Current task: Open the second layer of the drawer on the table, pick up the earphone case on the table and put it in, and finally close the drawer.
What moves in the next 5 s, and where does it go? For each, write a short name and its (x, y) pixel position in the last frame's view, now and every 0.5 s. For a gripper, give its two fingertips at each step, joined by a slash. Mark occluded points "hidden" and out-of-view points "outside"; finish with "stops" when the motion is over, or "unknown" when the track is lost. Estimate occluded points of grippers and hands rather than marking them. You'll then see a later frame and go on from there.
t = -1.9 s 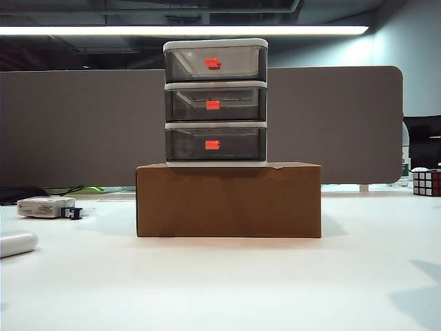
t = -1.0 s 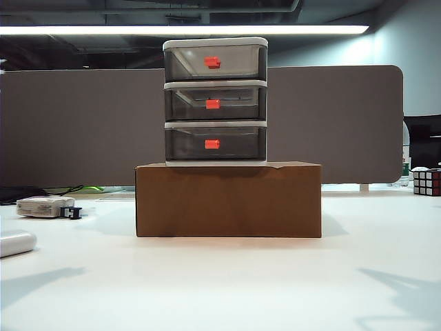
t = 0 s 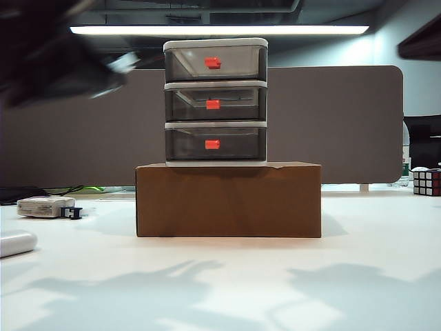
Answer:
translucent second drawer with red handle: (216, 104) (216, 104) (216, 104) (216, 104) (220, 104) (225, 104) (226, 103) stops
three-tier plastic drawer cabinet: (216, 102) (216, 102) (216, 102) (216, 102) (220, 102) (225, 103) (226, 103) stops
robot's left gripper: (111, 88)/(118, 85) (193, 105)/(200, 103) (194, 105)/(216, 104) (185, 114)/(205, 113) (199, 109)/(219, 107) (220, 125)/(242, 125) (220, 106)/(240, 105) (218, 113)/(239, 112) (217, 110)/(237, 107) (218, 107)/(236, 105) (227, 106)/(230, 106)
robot's right gripper: (399, 60)/(399, 60) (304, 41)/(304, 41) (257, 20)/(257, 20) (230, 8)/(230, 8) (238, 34)/(238, 34) (239, 36)/(239, 36) (240, 36)/(240, 36) (240, 37)/(240, 37) (240, 37)/(240, 37) (243, 46)/(243, 46) (244, 72)/(244, 72)

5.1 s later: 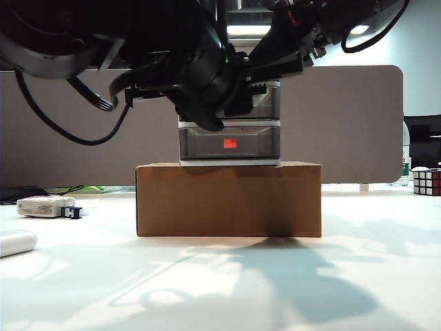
white earphone case: (15, 243) (15, 243) (15, 243) (15, 243) (15, 243) (15, 243) (17, 243) (19, 244) (21, 218) (61, 100) (180, 45)
translucent second drawer with red handle: (229, 103) (237, 101) (244, 99) stops
robot's left gripper: (228, 106)/(232, 106) (245, 103)/(249, 103) (205, 71)/(252, 72) (71, 111)/(88, 111) outside/(15, 194) outside/(22, 224) outside/(30, 263) (10, 251)/(39, 261) (19, 249)/(37, 254) (63, 37)/(78, 36) (193, 28)/(209, 25)
robot's right gripper: (244, 74)/(244, 74) (243, 74)/(243, 74) (244, 77)/(244, 77) (259, 3)/(259, 3) outside outside outside outside outside outside outside

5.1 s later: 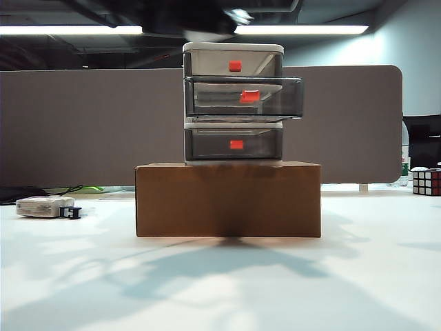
white earphone case: (205, 33) (236, 75) (240, 106) (238, 106) (234, 107) (231, 112) stops
translucent second drawer with red handle: (244, 99) (244, 99) (244, 99) (242, 99) (238, 100) (235, 104) stops
robot's left gripper: (213, 36)/(230, 35) (237, 79)/(265, 79) outside (208, 92)/(210, 91) (203, 95)/(205, 95) (203, 98)/(205, 97) (202, 42)/(204, 41) outside outside outside/(2, 78) outside
robot's right gripper: outside outside outside (230, 28)/(230, 28) (228, 45)/(228, 45) (233, 51)/(233, 51) outside outside outside outside outside

